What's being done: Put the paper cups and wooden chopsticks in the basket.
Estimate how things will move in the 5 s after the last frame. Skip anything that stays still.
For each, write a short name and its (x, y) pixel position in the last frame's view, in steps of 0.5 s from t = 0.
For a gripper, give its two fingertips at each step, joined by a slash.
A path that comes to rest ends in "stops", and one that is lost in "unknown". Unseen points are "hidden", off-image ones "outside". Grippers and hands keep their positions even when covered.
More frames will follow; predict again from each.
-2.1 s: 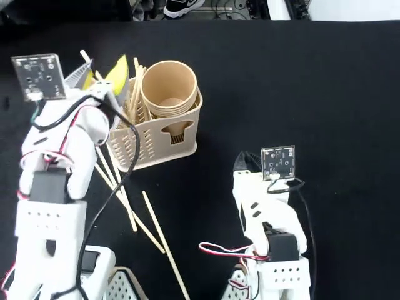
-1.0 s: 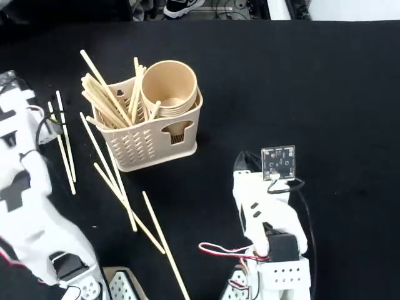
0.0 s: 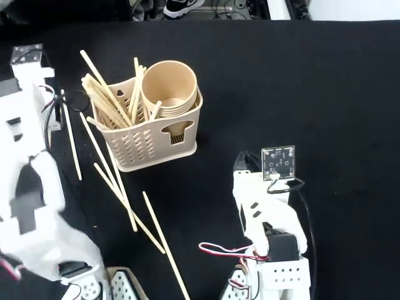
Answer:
wooden chopstick: (49, 130) (38, 101) (88, 66) (101, 76) (99, 91) (99, 91) (99, 91) (99, 91) (99, 91) (102, 92) (107, 98)
wooden chopstick: (71, 134) (71, 134) hidden (71, 134) (71, 134) (71, 134) (71, 134) (71, 134) hidden (51, 116) (41, 113)
left gripper: (44, 118)/(50, 116) (24, 92)/(34, 88) (78, 59)/(86, 56) (95, 66)/(104, 64) (33, 76)/(69, 59) (27, 96)/(58, 88) (46, 105)/(72, 99) (59, 106)/(75, 102) (48, 104)/(57, 102) (43, 101)/(50, 100) (33, 93)/(41, 90)

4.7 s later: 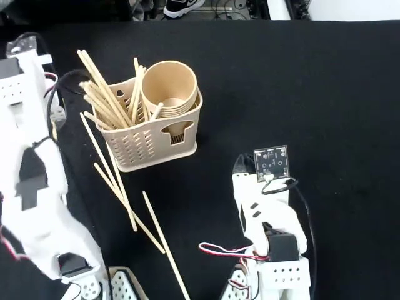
wooden chopstick: (104, 92) (110, 102) (130, 102) (131, 103) (126, 104) (121, 106) (121, 104) (121, 103) (122, 101) (123, 100) (124, 99)
wooden chopstick: (51, 116) (34, 111) (70, 66) (87, 67) (97, 82) (106, 97) (106, 96) (106, 94) (107, 93) (109, 92) (110, 91)
wooden chopstick: (102, 157) (102, 157) (102, 157) (102, 157) (102, 157) (102, 157) (102, 157) (102, 157) (69, 150) (35, 142) (1, 134)
left gripper: (44, 100)/(51, 98) (25, 89)/(34, 85) (47, 42)/(57, 38) (43, 51)/(59, 47) (30, 77)/(54, 71) (17, 103)/(48, 96) (48, 117)/(71, 111) (79, 130)/(94, 126) (53, 133)/(63, 128) (26, 137)/(31, 130) (0, 140)/(0, 133)

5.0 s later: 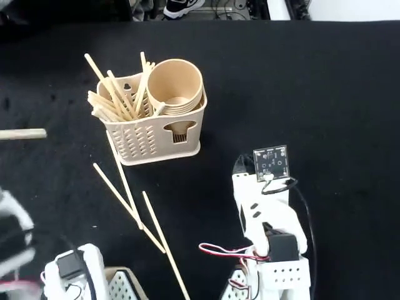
wooden chopstick: (1, 134) (73, 85) (111, 66) (127, 66) (114, 103) stops
wooden chopstick: (124, 180) (124, 180) (124, 180) (124, 180) (124, 180) (124, 180) (124, 180) (122, 181) (118, 182) (112, 184) (112, 184)
wooden chopstick: (129, 208) (129, 208) (129, 208) (129, 208) (129, 208) (129, 208) (129, 208) (127, 209) (121, 212) (112, 218) (112, 218)
wooden chopstick: (166, 246) (166, 246) (166, 246) (166, 246) (166, 246) (166, 246) (166, 246) (167, 246) (170, 246) (170, 240) (152, 203)
left gripper: (0, 140)/(0, 133) (64, 79)/(74, 75) (100, 56)/(116, 55) (116, 58)/(136, 59) (77, 86)/(118, 82) (39, 163)/(61, 158) (54, 199)/(65, 194) (59, 204)/(68, 200) (58, 205)/(65, 202) stops
right gripper: (241, 155)/(246, 153) (241, 155)/(246, 153) (241, 155)/(246, 153) (241, 155)/(246, 153) (235, 159)/(241, 156) (207, 179)/(216, 172) (162, 202)/(180, 176) (143, 219)/(160, 194) (144, 230)/(155, 218) (141, 225)/(145, 220) (131, 194)/(136, 187)

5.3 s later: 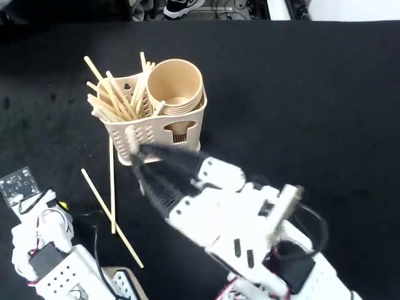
wooden chopstick: (112, 218) (112, 218) (112, 218) (112, 218) (112, 218) (112, 218) (112, 218) (110, 220) (90, 201) (50, 166) (14, 99)
wooden chopstick: (137, 159) (168, 105) (162, 109) (156, 113) (152, 116) stops
left gripper: (59, 204)/(66, 202) (61, 206)/(67, 204) (61, 206)/(67, 204) (61, 206)/(67, 204) (61, 206)/(67, 204) (62, 205)/(70, 203) (74, 197)/(93, 195) (82, 193)/(105, 190) (80, 184)/(91, 182) (34, 152)/(41, 148) (3, 100)/(4, 96)
right gripper: (132, 156)/(140, 148) (168, 102)/(186, 99) (160, 97)/(184, 87) (151, 93)/(183, 75) (169, 99)/(191, 86) (212, 116)/(217, 114) (213, 145)/(218, 143) (213, 161)/(218, 159) stops

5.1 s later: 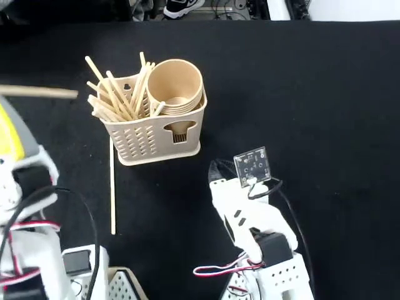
wooden chopstick: (112, 184) (112, 184) (112, 184) (112, 184) (112, 184) (111, 185) (102, 185) (97, 185) (97, 185) (96, 185) (90, 182)
wooden chopstick: (9, 90) (82, 47) (125, 90) (130, 95) (136, 95) stops
left gripper: (0, 92)/(0, 89) (64, 29)/(71, 26) (96, 70)/(122, 67) (64, 111)/(98, 109) (74, 157)/(101, 155) (94, 172)/(111, 170) (92, 176)/(102, 175) (66, 162)/(73, 161) (60, 150)/(76, 148) (75, 154)/(98, 151) (81, 160)/(90, 158)

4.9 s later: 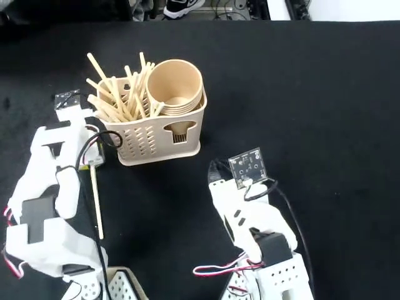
wooden chopstick: (94, 184) (74, 174) (31, 142) (54, 95) (90, 81) (104, 94) (118, 107) stops
left gripper: (86, 163)/(96, 161) (62, 149)/(69, 147) (18, 132)/(24, 127) (39, 87)/(47, 83) (63, 77)/(72, 74) (59, 103)/(66, 101) (55, 129)/(60, 127) (65, 155)/(70, 154) (76, 181)/(81, 181) (81, 192)/(86, 192) (81, 193)/(86, 192)
right gripper: (212, 163)/(217, 160) (212, 163)/(217, 160) (212, 163)/(217, 160) (212, 163)/(217, 160) (213, 161)/(218, 159) (215, 160)/(220, 158) (216, 158)/(221, 156) (228, 176)/(233, 174) (240, 194)/(246, 193) (252, 202)/(258, 201) (257, 202)/(262, 202)

